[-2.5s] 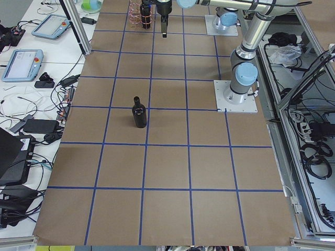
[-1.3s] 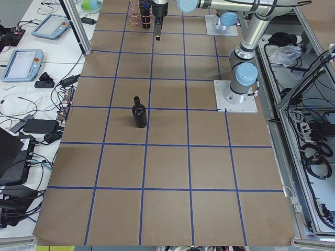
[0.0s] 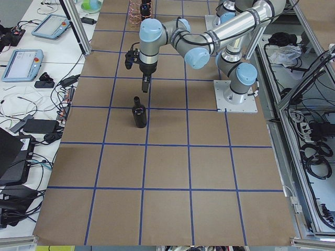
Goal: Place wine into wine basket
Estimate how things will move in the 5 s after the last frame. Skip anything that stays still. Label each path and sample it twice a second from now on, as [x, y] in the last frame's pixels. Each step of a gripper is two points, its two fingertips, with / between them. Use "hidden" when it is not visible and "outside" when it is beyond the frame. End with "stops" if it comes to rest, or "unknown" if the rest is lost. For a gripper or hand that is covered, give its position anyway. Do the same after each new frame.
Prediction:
dark wine bottle: [139, 113] [139, 113] [139, 113] [139, 113] [139, 113] [139, 113] [139, 113] [139, 113] [138, 107] [137, 98] [144, 83]
robot's left gripper: [145, 93]/[148, 79] [142, 107]/[143, 94] [139, 113]/[140, 99] [139, 112]/[139, 98] [138, 110]/[138, 97] [137, 109]/[137, 99] [135, 108]/[136, 100] [135, 107]/[135, 100] [135, 106]/[135, 100] [133, 96]/[133, 91] [138, 69]/[138, 65]

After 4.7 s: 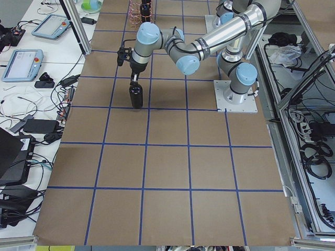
dark wine bottle: [136, 94] [151, 74] [166, 55] [169, 54] [172, 52] [174, 51] [175, 50] [175, 51] [176, 51] stops
robot's left gripper: [132, 84]/[133, 79] [147, 61]/[147, 57] [164, 44]/[162, 41] [172, 39]/[170, 36] [174, 40]/[171, 37] [174, 41]/[171, 38] [175, 40]/[172, 38] [175, 41]/[172, 38] [176, 41]/[173, 39] [176, 42]/[173, 39] [178, 41]/[171, 35]

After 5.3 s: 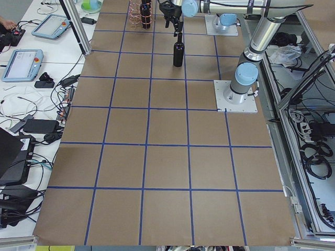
robot's left gripper: [174, 36]/[166, 28] [168, 34]/[161, 25] [166, 41]/[163, 29] [168, 45]/[167, 33] [167, 49]/[167, 37] [168, 56]/[168, 45] [167, 57]/[167, 45] [167, 58]/[167, 45] [164, 59]/[164, 47] stops
robot's right gripper: outside outside outside [162, 2]/outside [170, 15]/[171, 8] [175, 33]/[175, 25] [176, 39]/[177, 31] [177, 42]/[178, 34] [179, 43]/[180, 36] [179, 43]/[180, 37] [179, 42]/[180, 39]

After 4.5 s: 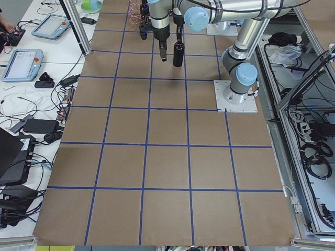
robot's left gripper: [165, 61]/[165, 49] [165, 61]/[165, 49] [166, 61]/[166, 49] [166, 59]/[166, 47] [166, 50]/[165, 39] [166, 37]/[165, 27] stops
robot's right gripper: [179, 43]/[180, 37] [179, 42]/[180, 38] [179, 42]/[180, 39] [171, 30]/[171, 27] [161, 3]/[161, 1] outside outside outside outside outside outside

